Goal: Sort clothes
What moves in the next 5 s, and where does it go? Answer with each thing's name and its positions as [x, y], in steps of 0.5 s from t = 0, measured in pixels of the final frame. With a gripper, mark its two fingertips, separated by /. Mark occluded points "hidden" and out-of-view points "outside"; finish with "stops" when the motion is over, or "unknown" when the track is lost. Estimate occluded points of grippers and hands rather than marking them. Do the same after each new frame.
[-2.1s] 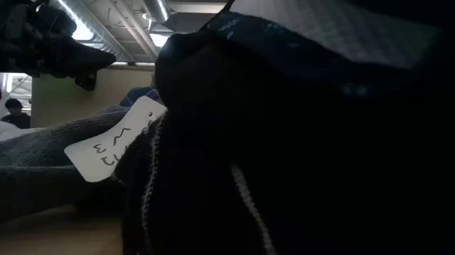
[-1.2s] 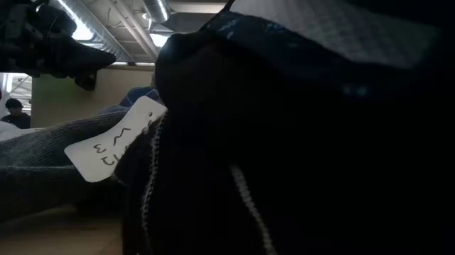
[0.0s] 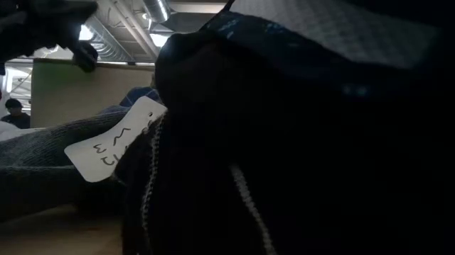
white sock: [6, 132] [6, 132] [6, 132] [6, 132] [6, 132] [8, 130] [13, 124] [44, 102] [115, 56] [150, 37] [139, 49]
robot's left gripper: [96, 5]/[95, 5] outside [102, 1]/[102, 1] [12, 89]/[12, 88] [12, 105]/[7, 99] outside outside [17, 92]/[16, 91] [127, 20]/[126, 20] [151, 0]/outside [137, 47]/[138, 47]
robot's right gripper: [374, 59]/[373, 60] [364, 65]/[363, 66] [358, 69]/[358, 69] stops

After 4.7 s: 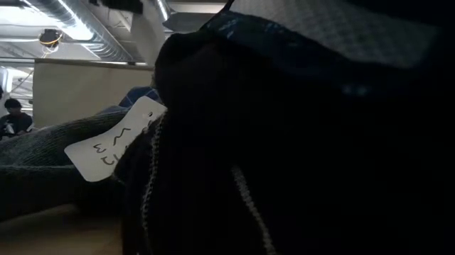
white sock: [150, 37] [132, 57] hidden hidden hidden hidden hidden hidden hidden hidden hidden
white garment with tag: hidden hidden hidden hidden hidden hidden hidden hidden hidden [31, 98] [77, 72]
robot's left gripper: [146, 13]/[147, 13] [131, 61]/[132, 62] [128, 67]/[136, 70] [107, 53]/[114, 48] [108, 20]/[107, 1] [41, 56]/[33, 37] outside outside outside outside [78, 37]/[78, 36]

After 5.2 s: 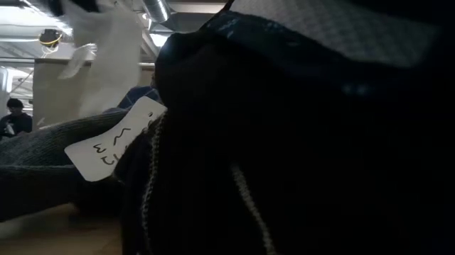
white garment with tag: [108, 55] [137, 37] [124, 42] [108, 57] hidden hidden hidden hidden hidden hidden hidden
robot's left gripper: [105, 26]/[105, 26] [124, 16]/[125, 15] [107, 22]/[109, 23] [109, 53]/[113, 54] [102, 68]/[108, 67] [142, 27]/[143, 16] [100, 50]/[98, 34] outside outside outside outside

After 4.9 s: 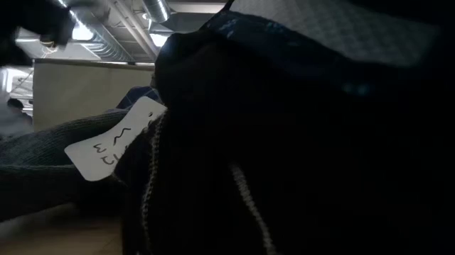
light grey sock with dark toe: [10, 120] [98, 27] [116, 40] [131, 51] hidden hidden hidden hidden hidden hidden hidden
robot's left gripper: outside [90, 17]/[90, 17] [133, 17]/[133, 17] [121, 48]/[122, 48] [121, 61]/[127, 62] [161, 38]/[165, 24] [139, 32]/[136, 6] [88, 79]/[82, 62] [41, 152]/[30, 150] [32, 170]/[25, 172] [46, 143]/[45, 143]

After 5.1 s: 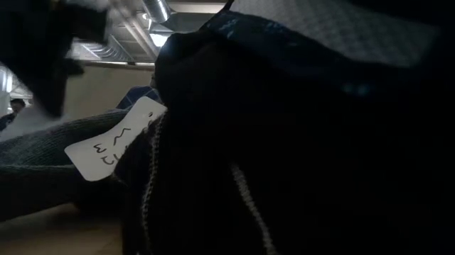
white striped sock: [33, 125] [141, 34] [148, 43] hidden hidden hidden hidden hidden hidden hidden hidden
blue plaid garment: [139, 103] [139, 103] [139, 103] [139, 103] [139, 103] [139, 103] [139, 103] [139, 103] [140, 101] [141, 99] [143, 94]
robot's left gripper: [63, 118]/[62, 118] [142, 13]/[142, 13] [142, 24]/[142, 24] [135, 47]/[137, 48] [138, 38]/[145, 37] [145, 32]/[150, 27] [155, 39]/[159, 34] stops
robot's right gripper: [355, 72]/[355, 72] [355, 65]/[355, 65] [355, 65]/[355, 65] [356, 65]/[356, 66] [357, 63]/[354, 67] [356, 43]/[346, 57] [311, 20]/[303, 37] [263, 75]/[259, 83] [220, 110]/[222, 111] [219, 141]/[218, 139] [217, 109]/[217, 109]

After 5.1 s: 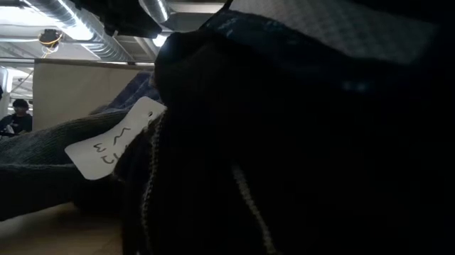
blue plaid garment: [144, 93] [164, 59] [199, 20] hidden hidden hidden hidden hidden hidden hidden hidden
robot's right gripper: [218, 100]/[218, 100] [236, 33]/[237, 32] outside outside outside outside outside outside [328, 14]/[329, 14] [323, 65]/[323, 64] [325, 102]/[326, 101]

